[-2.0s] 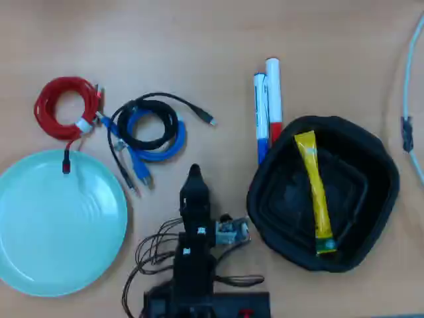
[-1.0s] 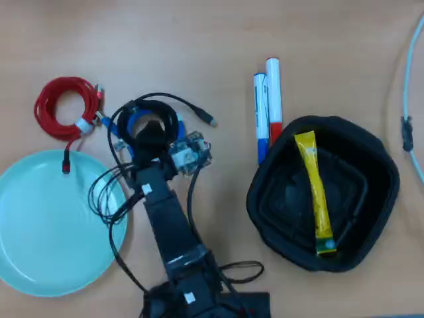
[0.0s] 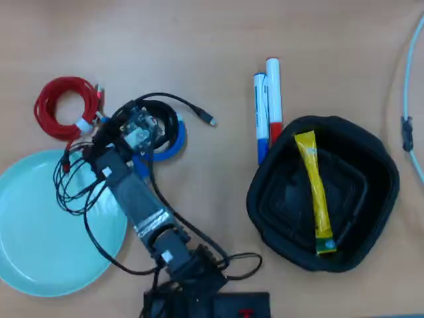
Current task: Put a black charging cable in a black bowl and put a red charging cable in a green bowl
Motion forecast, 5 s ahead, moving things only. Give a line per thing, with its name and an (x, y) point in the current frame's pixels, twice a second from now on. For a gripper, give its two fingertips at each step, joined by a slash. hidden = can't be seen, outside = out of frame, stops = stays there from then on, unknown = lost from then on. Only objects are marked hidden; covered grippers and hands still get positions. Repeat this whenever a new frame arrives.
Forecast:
black coiled charging cable: (148, 127) (148, 127) (148, 127) (147, 127) (146, 131) (146, 131) (146, 131) (146, 131) (146, 131) (144, 131) (138, 136)
blue coiled USB cable: (150, 139) (150, 139) (150, 139) (149, 140) (147, 143) (147, 143) (147, 143) (147, 143) (147, 143) (146, 144) (143, 146)
gripper: (120, 118)/(98, 144) (144, 129)/(118, 148) (144, 128)/(121, 149) (128, 144)/(122, 150) (127, 144)/(121, 149) (116, 146)/(111, 150) (132, 137)/(122, 146) (138, 124)/(121, 141) (128, 130)/(117, 141) (125, 142)/(114, 153) (116, 152)/(115, 153)

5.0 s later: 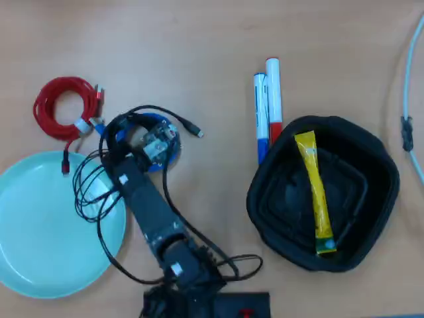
black coiled charging cable: (138, 136) (134, 152) (155, 158) (170, 159) (181, 161) (191, 154) (195, 121) (246, 127) (286, 153) (315, 180) (317, 179)
gripper: (116, 152)/(115, 153) (122, 156)/(122, 156) (147, 160)/(147, 160) (166, 155)/(166, 155) (173, 162)/(173, 162) (184, 159)/(184, 159) (182, 119)/(182, 119) (245, 121)/(245, 121) (291, 144)/(291, 144) (314, 173)/(314, 173) (317, 172)/(317, 172)

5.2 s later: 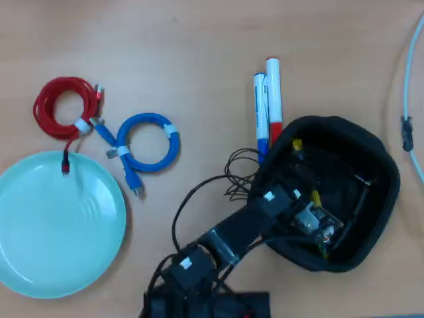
gripper: (317, 171)/(317, 171) (327, 153)/(311, 175) (322, 143)/(297, 175) (330, 97)/(307, 136) (209, 68)/(212, 113) (116, 109)/(141, 146) (60, 120)/(90, 152) (43, 109)/(70, 140) (50, 106)/(70, 140) (57, 108)/(73, 143) (52, 107)/(68, 142)

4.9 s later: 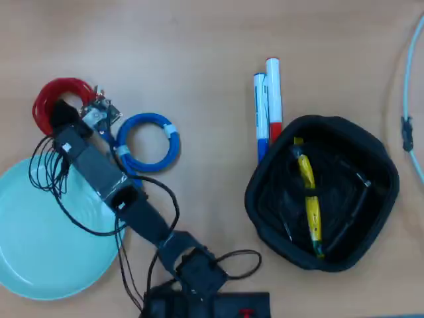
red coiled charging cable: (66, 112) (63, 110) (63, 111) (68, 117) (79, 128) (83, 129) (85, 128) (77, 122) (25, 185) (17, 199) (8, 221)
blue coiled USB cable: (143, 146) (143, 146) (143, 146) (150, 149) (168, 157) (172, 159) stops
light green shallow bowl: (53, 227) (52, 225) (52, 224) (52, 228) (52, 238) stops
gripper: (54, 109)/(70, 143) (47, 104)/(63, 138) (56, 130)/(59, 137) (66, 144)/(68, 151) (79, 153)/(79, 154) (77, 148)/(77, 148) (68, 123)/(68, 123) (61, 113)/(61, 113) outside outside outside

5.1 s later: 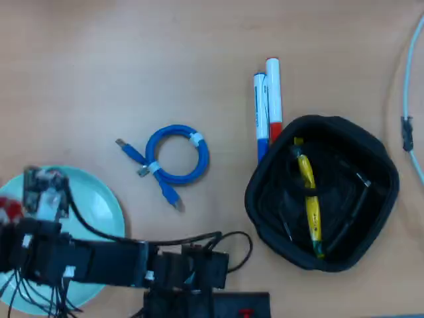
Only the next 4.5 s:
red coiled charging cable: (5, 227) hidden (3, 285) (4, 284) (6, 284) (6, 282) stops
gripper: outside outside outside outside outside (78, 93)/(83, 101) (151, 108)/(153, 115) (173, 146)/(174, 152) (193, 187)/(193, 192) (195, 188)/(195, 193)

